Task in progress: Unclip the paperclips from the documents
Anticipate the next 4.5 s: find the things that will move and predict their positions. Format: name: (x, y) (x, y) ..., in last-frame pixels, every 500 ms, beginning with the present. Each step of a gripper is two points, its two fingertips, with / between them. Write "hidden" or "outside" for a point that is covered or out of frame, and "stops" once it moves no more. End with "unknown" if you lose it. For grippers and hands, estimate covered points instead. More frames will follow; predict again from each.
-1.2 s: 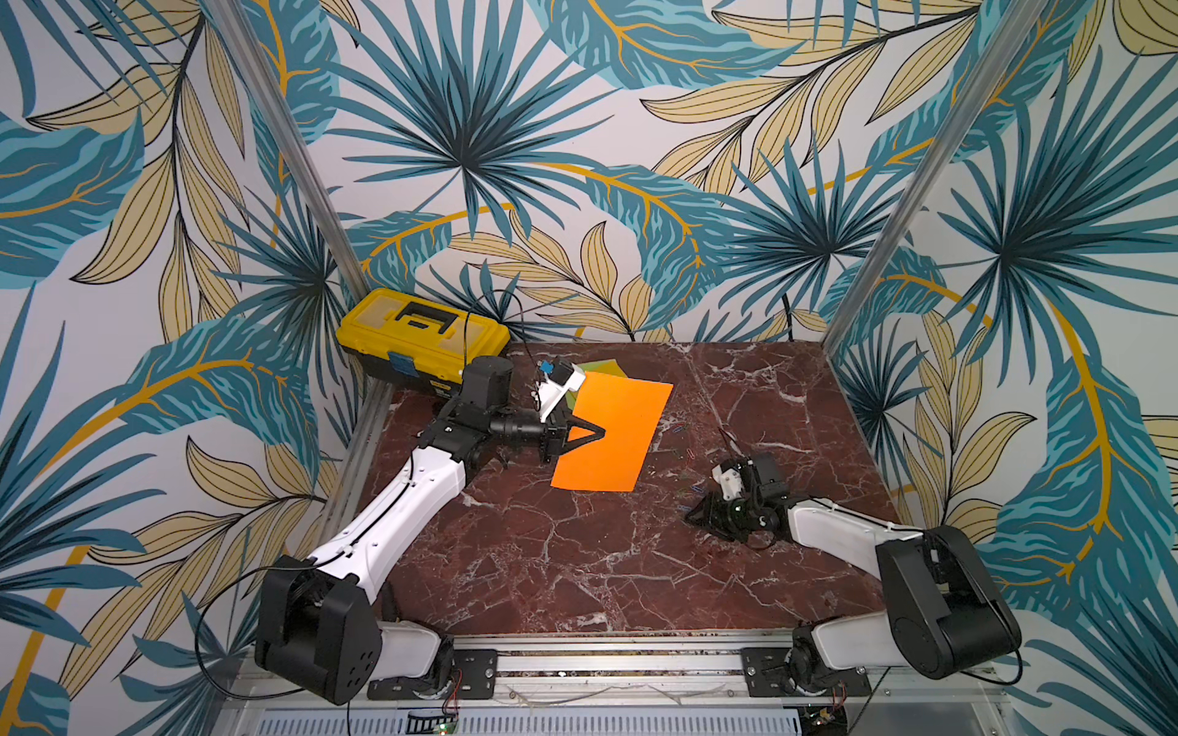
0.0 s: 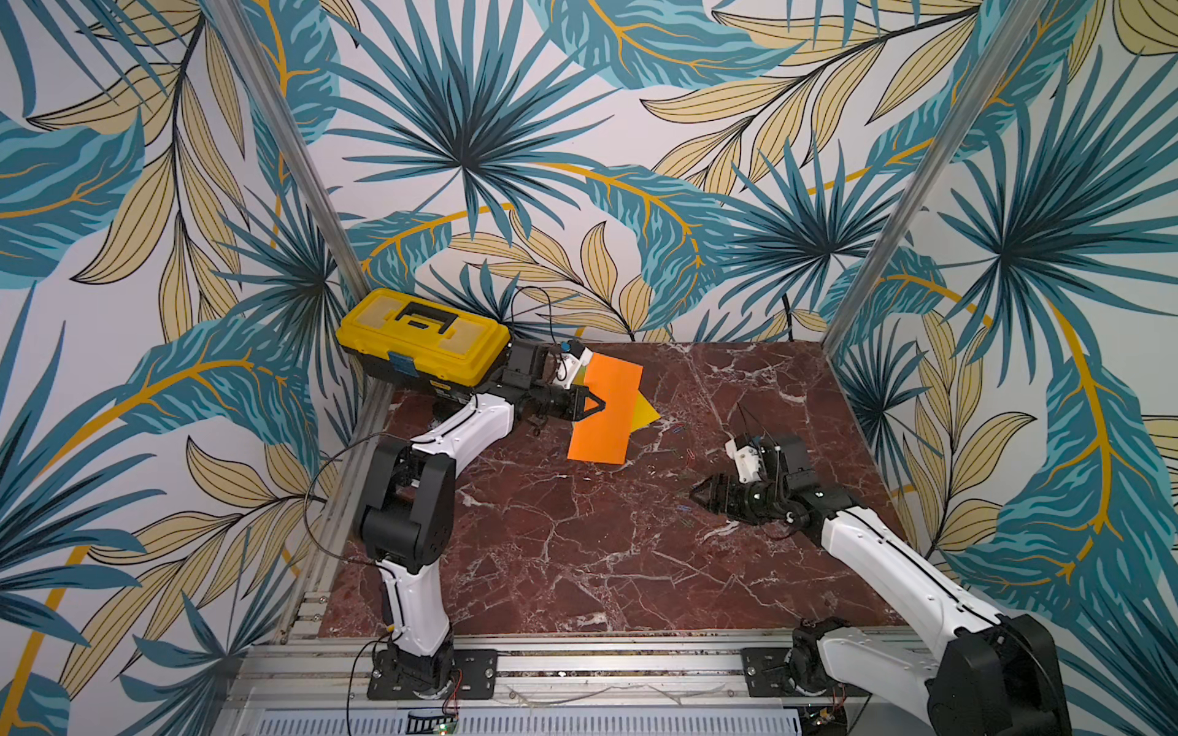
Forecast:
robot's left gripper: (603, 405)/(603, 405) (594, 399)/(594, 399) (576, 412)/(580, 411) (546, 422)/(572, 419) (528, 412)/(563, 414) (500, 423)/(539, 428) (470, 430)/(513, 432) (451, 443)/(494, 443) (440, 437)/(482, 435) (443, 439)/(484, 437)
robot's right gripper: (691, 495)/(714, 501) (692, 496)/(715, 503) (693, 496)/(716, 503) (693, 496)/(716, 502) (691, 482)/(720, 485) (700, 453)/(739, 453) (744, 438)/(788, 444) stops

